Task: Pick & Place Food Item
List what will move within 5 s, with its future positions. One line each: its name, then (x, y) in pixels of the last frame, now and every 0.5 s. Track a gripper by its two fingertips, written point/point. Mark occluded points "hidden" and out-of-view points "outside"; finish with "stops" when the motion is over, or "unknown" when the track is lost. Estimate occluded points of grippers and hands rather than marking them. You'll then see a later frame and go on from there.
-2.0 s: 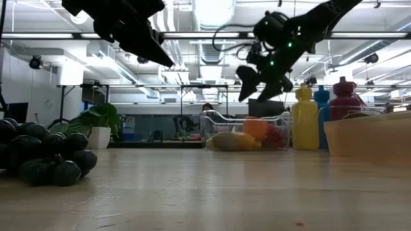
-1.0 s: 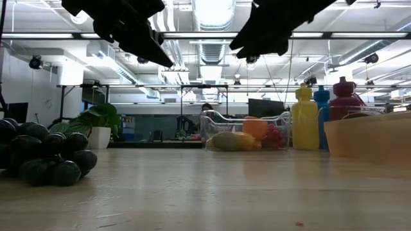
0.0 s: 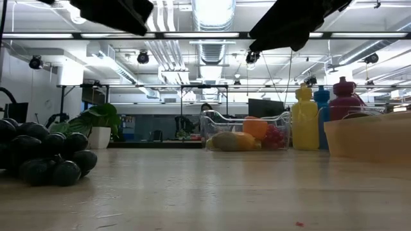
bunch of dark grapes: (37, 153) (37, 153) (37, 153) (37, 153) (37, 153) (37, 153) (37, 153) (37, 153) (33, 153) (56, 147) (93, 135)
robot's left gripper: (146, 33)/(146, 33) outside outside outside (81, 6)/outside (90, 47)/(63, 41) (108, 90)/(84, 89) (98, 133)/(72, 134) (94, 149)/(70, 152) (84, 152)/(83, 152) (176, 85)/(176, 85)
robot's right gripper: (251, 37)/(251, 49) (258, 36)/(256, 49) (262, 33)/(259, 47) (262, 33)/(259, 47) (263, 33)/(258, 47) (262, 33)/(258, 46) (262, 33)/(258, 46) (262, 33)/(258, 46) (262, 33)/(258, 46) (262, 33)/(258, 46) (266, 40)/(260, 51)

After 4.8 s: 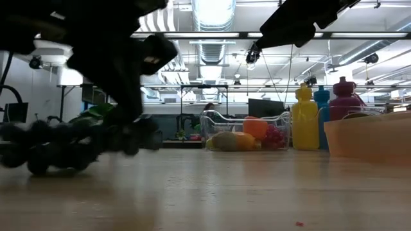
bunch of dark grapes: (74, 142) (122, 123) (170, 103) (217, 83) (218, 61) (224, 51) (232, 47) (233, 47) (230, 46) stops
robot's left gripper: (139, 112)/(138, 112) (212, 58)/(212, 57) (233, 43)/(233, 43) (232, 46)/(232, 46) (231, 27)/(231, 27) (236, 18)/(236, 18) (241, 7)/(241, 7) stops
robot's right gripper: (262, 33)/(258, 46) (264, 47)/(258, 55) (254, 58)/(247, 63) (244, 55)/(238, 59) (245, 58)/(239, 61) (241, 60)/(238, 61) (241, 60)/(238, 61) (240, 57)/(237, 59) (237, 51)/(235, 55) stops

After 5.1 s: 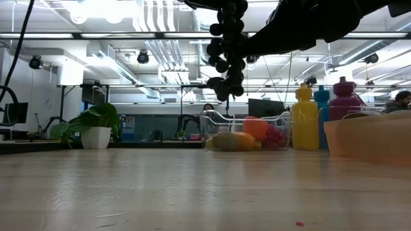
bunch of dark grapes: (228, 46) (227, 47) (224, 51) (224, 60) (231, 76) (233, 97) (219, 117) (218, 119) (220, 123) (219, 128) (217, 130)
robot's left gripper: (241, 8)/(241, 8) (241, 8)/(241, 7) (235, 2)/outside outside outside outside outside stops
robot's right gripper: (237, 54)/(237, 54) (237, 54)/(237, 54) (237, 55)/(237, 55) (232, 61)/(232, 61) (240, 65)/(240, 65) (237, 89)/(237, 89) (220, 105)/(220, 105) (221, 105)/(221, 105) (220, 105)/(222, 105) (219, 106)/(224, 105) (220, 106)/(228, 105)

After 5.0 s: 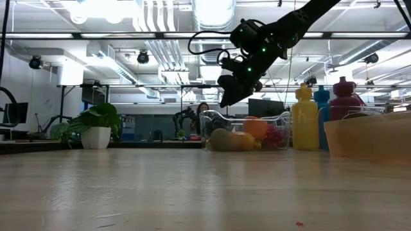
robot's left gripper: outside outside (139, 10)/(130, 4) outside outside outside outside outside outside outside outside
robot's right gripper: (220, 106)/(228, 105) (223, 81)/(230, 82) (241, 46)/(243, 49) (247, 27)/(247, 28) stops

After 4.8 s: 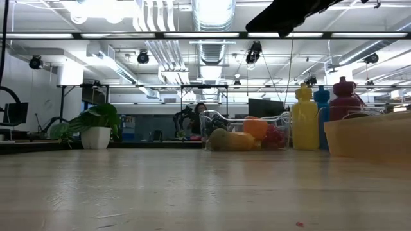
clear bottle with black cap: hidden hidden hidden hidden hidden hidden hidden hidden (1, 77) (48, 69) (101, 65)
robot's left gripper: outside outside outside outside outside outside outside outside outside outside (101, 11)/(96, 7)
robot's right gripper: (247, 29)/(247, 29) (247, 29)/(247, 30) (244, 22)/(244, 22) stops

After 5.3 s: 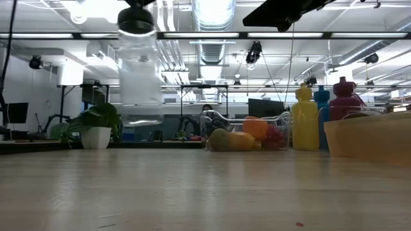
clear bottle with black cap: (139, 67) (177, 81) (174, 90) (172, 95) stops
robot's left gripper: (139, 16)/(134, 12) (177, 26)/(171, 23) (180, 37)/(173, 33) (182, 38)/(172, 32) (182, 30)/(171, 24) outside outside outside stops
robot's right gripper: (243, 23)/(243, 23) (260, 19)/(259, 19) (263, 15)/(262, 16) (263, 14)/(262, 15) (263, 14)/(263, 15) (262, 16)/(262, 17) (236, 10)/(236, 12) (197, 10)/(200, 15) (172, 9)/(175, 19) (170, 20)/(173, 30) (169, 26)/(172, 35)

